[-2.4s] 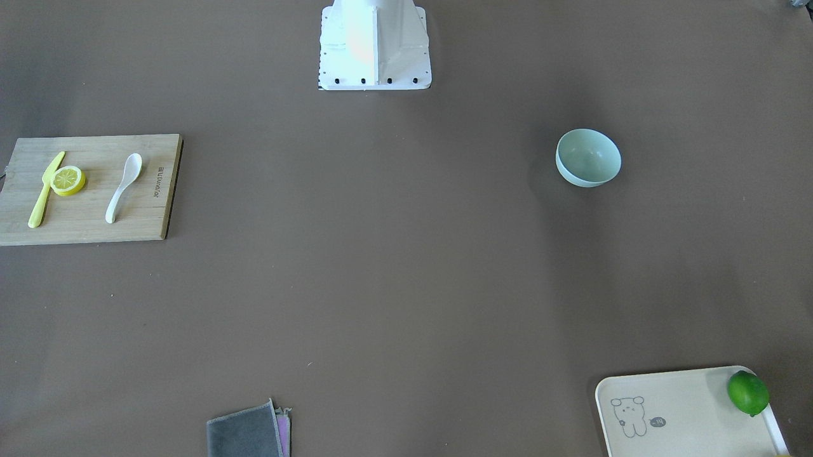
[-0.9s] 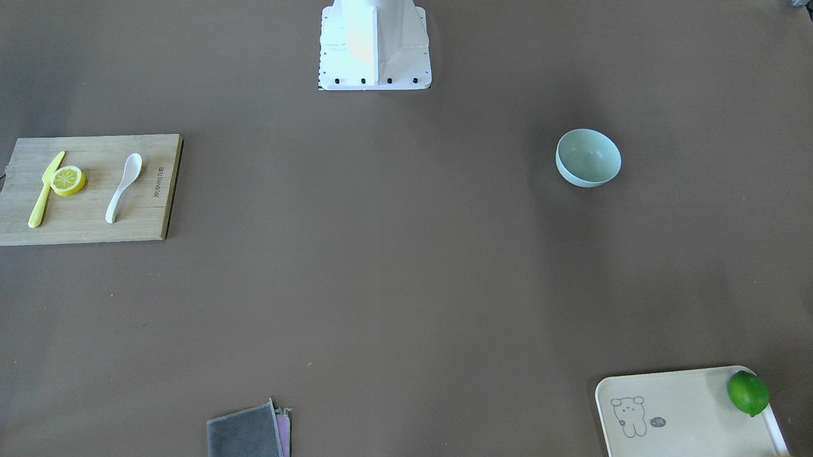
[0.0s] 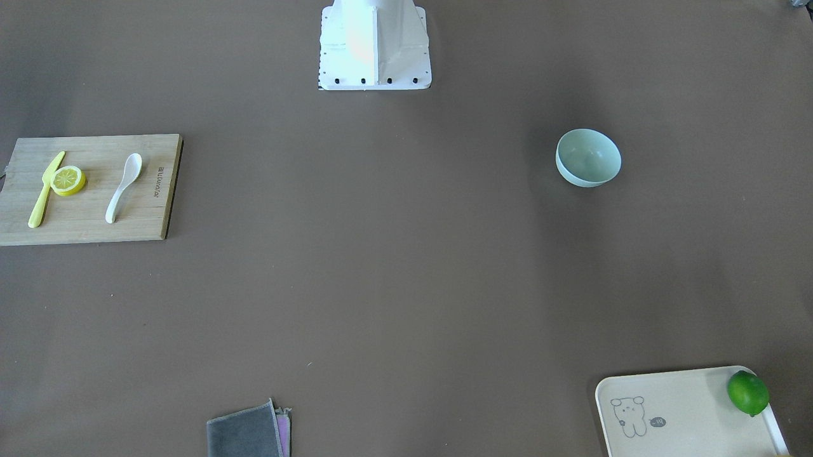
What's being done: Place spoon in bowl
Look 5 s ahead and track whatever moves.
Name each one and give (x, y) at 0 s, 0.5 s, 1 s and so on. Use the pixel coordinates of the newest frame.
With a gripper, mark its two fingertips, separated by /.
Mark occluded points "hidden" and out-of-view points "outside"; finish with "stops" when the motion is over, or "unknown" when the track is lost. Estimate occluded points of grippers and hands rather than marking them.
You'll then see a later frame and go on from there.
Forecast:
pale green bowl: (588, 157) (588, 157) (588, 157) (588, 157) (588, 157) (588, 157) (588, 157) (582, 154) (533, 164) (465, 182) (397, 199)
robot's left gripper: outside outside (811, 148)/(767, 138) (720, 161)/(677, 150) (661, 167)/(620, 157) (639, 176)/(602, 165) (619, 174)/(600, 167) (600, 167)/(598, 166) (544, 173)/(542, 173) (463, 178)/(461, 178) (426, 204)/(424, 203)
robot's right gripper: outside outside outside outside outside outside outside outside outside (45, 193)/outside (107, 193)/(61, 200)

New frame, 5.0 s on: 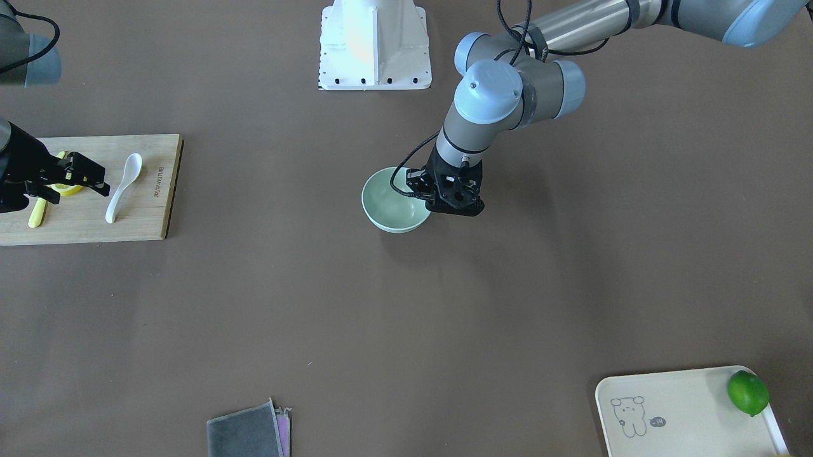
pale green bowl: (396, 199) (382, 198) (376, 196) stops
white soup spoon: (124, 185) (124, 185) (124, 185) (124, 185) (124, 185) (127, 180) (132, 174) (195, 175) (264, 185) (334, 196) (368, 204)
robot's left gripper: (426, 204)/(424, 203) (409, 204)/(407, 204) (401, 200)/(399, 200) (401, 200)/(392, 197) (412, 201)/(379, 193) (437, 206)/(403, 198) (542, 209)/(505, 197) (656, 206)/(617, 189) (713, 202)/(672, 184) stops
robot's right gripper: (107, 193)/(61, 200) (129, 193)/(85, 197) (129, 198)/(87, 199) (130, 200)/(93, 200) (131, 200)/(100, 199) (121, 200)/(117, 200) (133, 192)/(129, 192) (192, 193)/(189, 194) (290, 194)/(287, 194) (362, 213)/(358, 213) (374, 219)/(365, 218)

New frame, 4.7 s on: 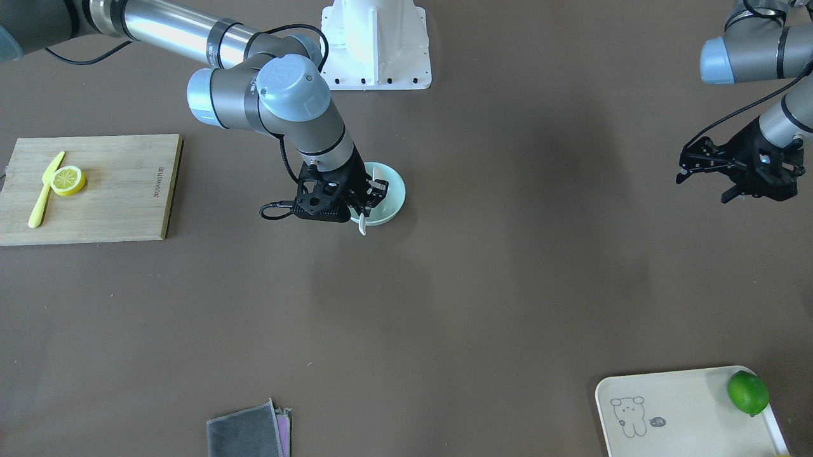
robot's left gripper: (716, 202)/(675, 183) (715, 203)/(673, 184) (738, 200)/(694, 182) (804, 189)/(757, 174) outside/(803, 157) outside/(804, 153) outside/(800, 146) outside/(804, 145) outside/(806, 144) outside/(808, 142) outside/(808, 138)
robot's right gripper: (371, 218)/(367, 218) (379, 219)/(352, 216) (277, 211)/(231, 209) (99, 216)/(46, 222) outside outside outside outside outside outside outside

